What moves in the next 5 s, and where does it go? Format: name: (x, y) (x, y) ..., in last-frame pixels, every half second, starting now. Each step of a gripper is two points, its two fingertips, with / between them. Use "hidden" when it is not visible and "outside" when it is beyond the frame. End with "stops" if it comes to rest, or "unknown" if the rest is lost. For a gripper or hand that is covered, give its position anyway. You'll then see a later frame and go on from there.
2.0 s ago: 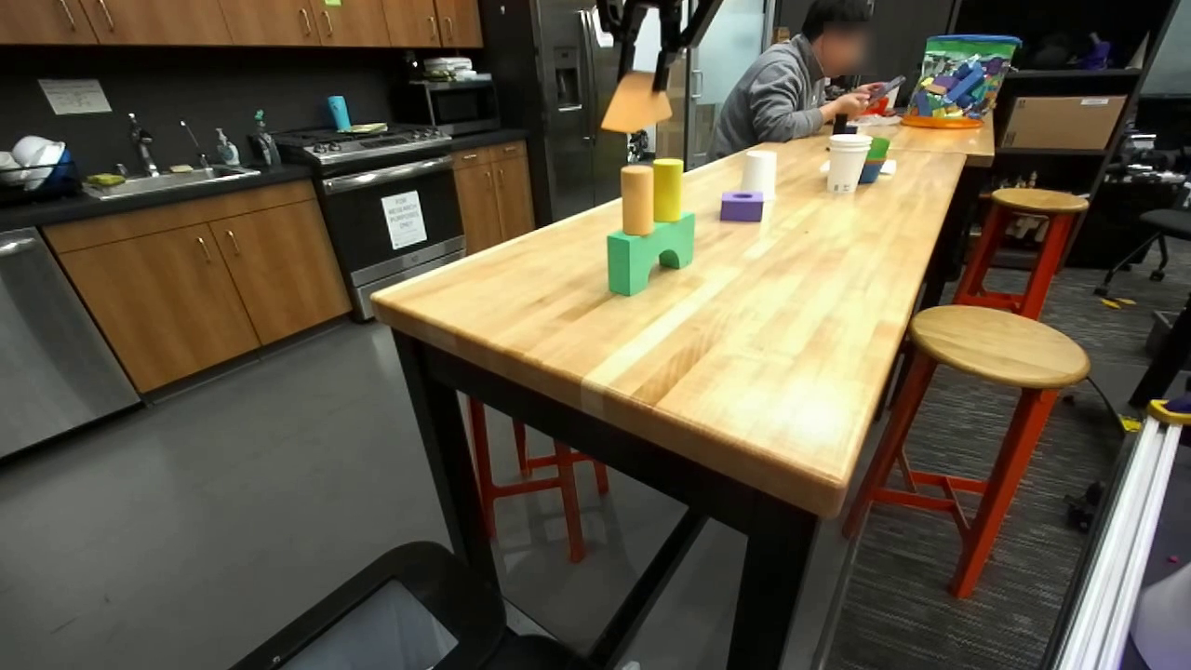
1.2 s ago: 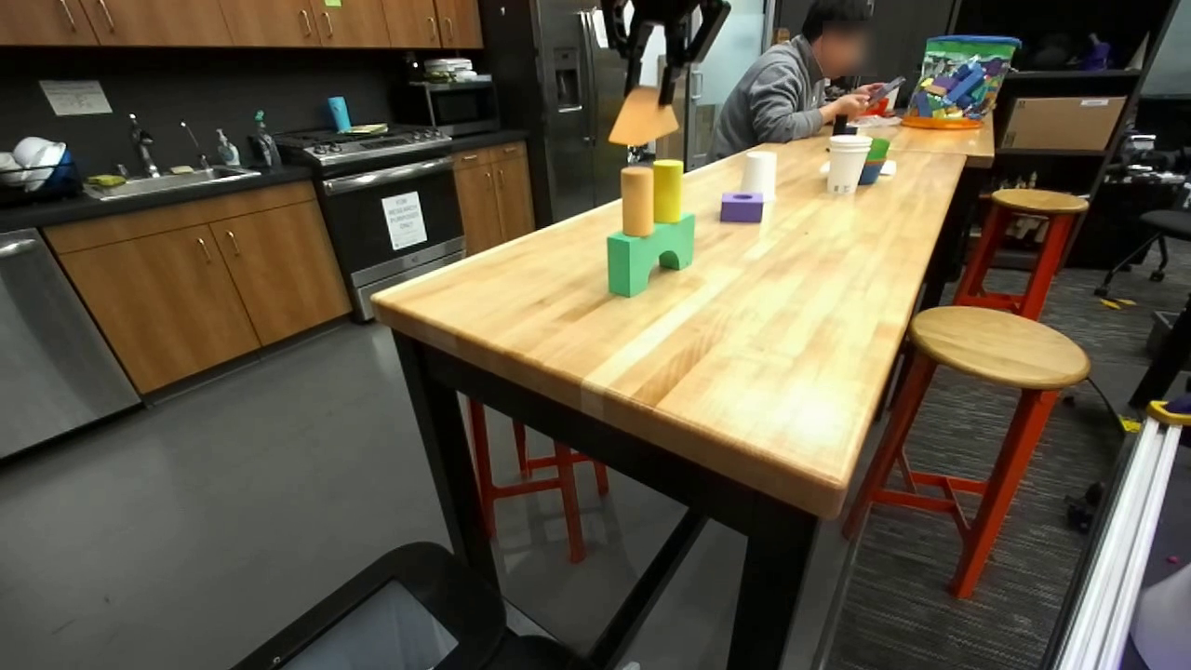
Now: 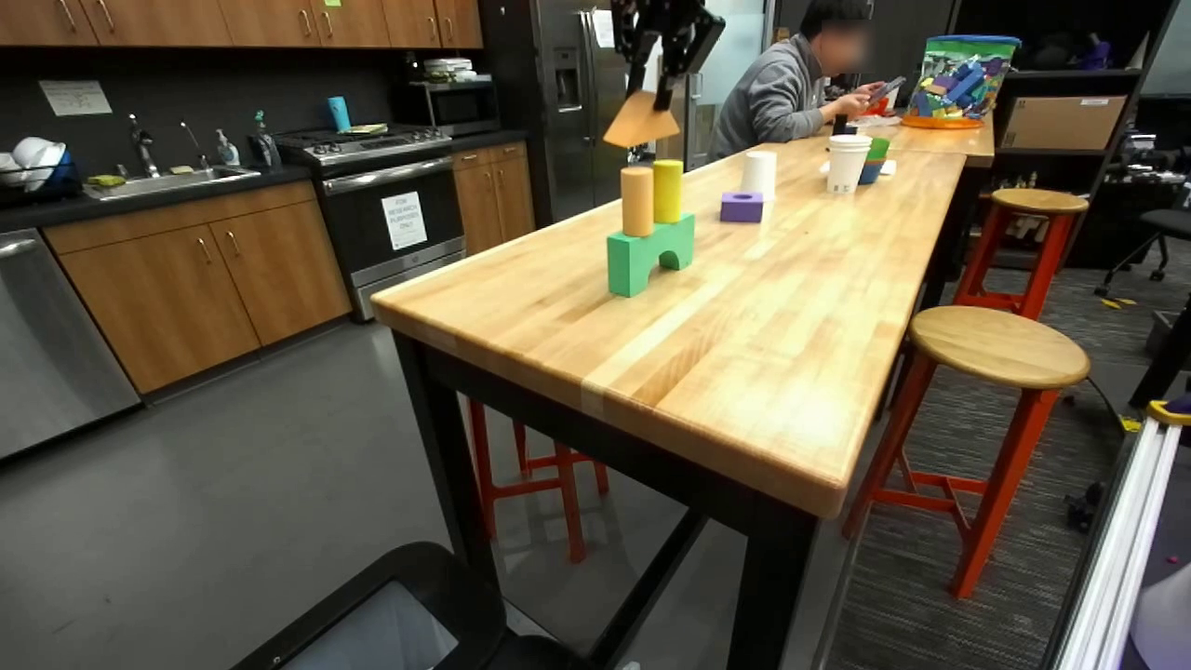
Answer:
orange triangular block: (640, 121) (637, 123) (638, 124) (640, 127) (642, 132) (645, 136) stops
gripper: (658, 112)/(633, 103) (653, 114)/(629, 105) (654, 115)/(630, 106) (657, 120)/(633, 111) (662, 126)/(638, 118) stops

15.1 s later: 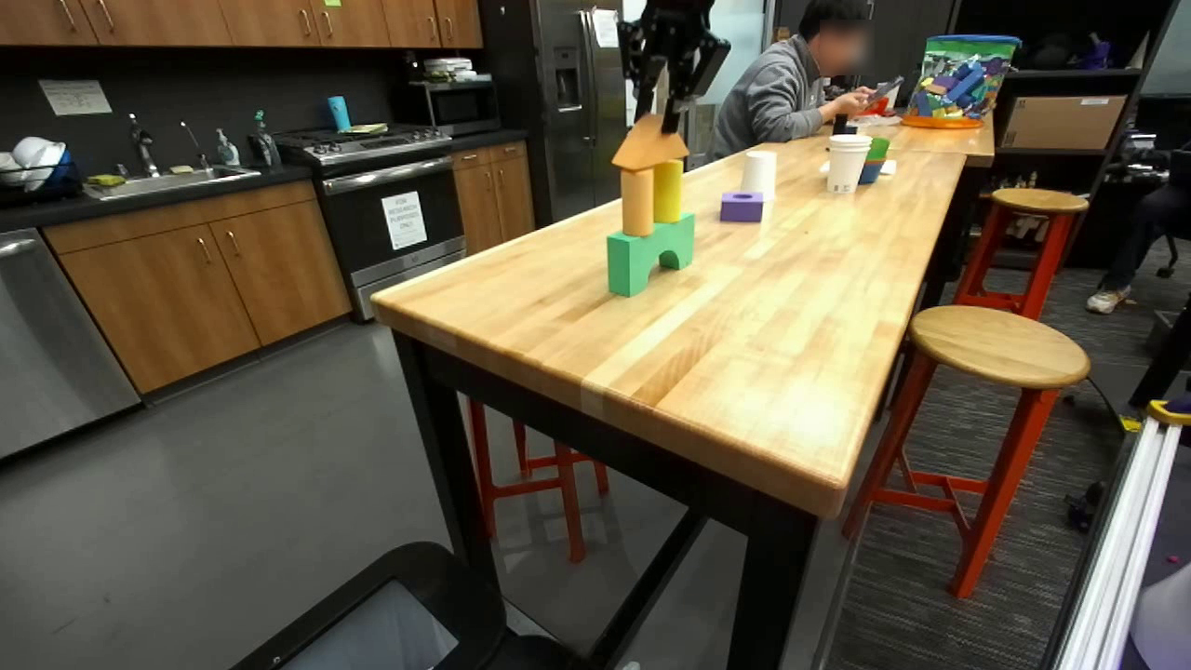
gripper: (666, 135)/(642, 127) (666, 135)/(642, 127) (666, 135)/(642, 127) (677, 137)/(635, 124) (680, 137)/(633, 122) (681, 137)/(632, 122) (685, 135)/(630, 118) (685, 127)/(629, 109) (685, 125)/(629, 108) (678, 122)/(624, 101) (681, 66)/(627, 37)

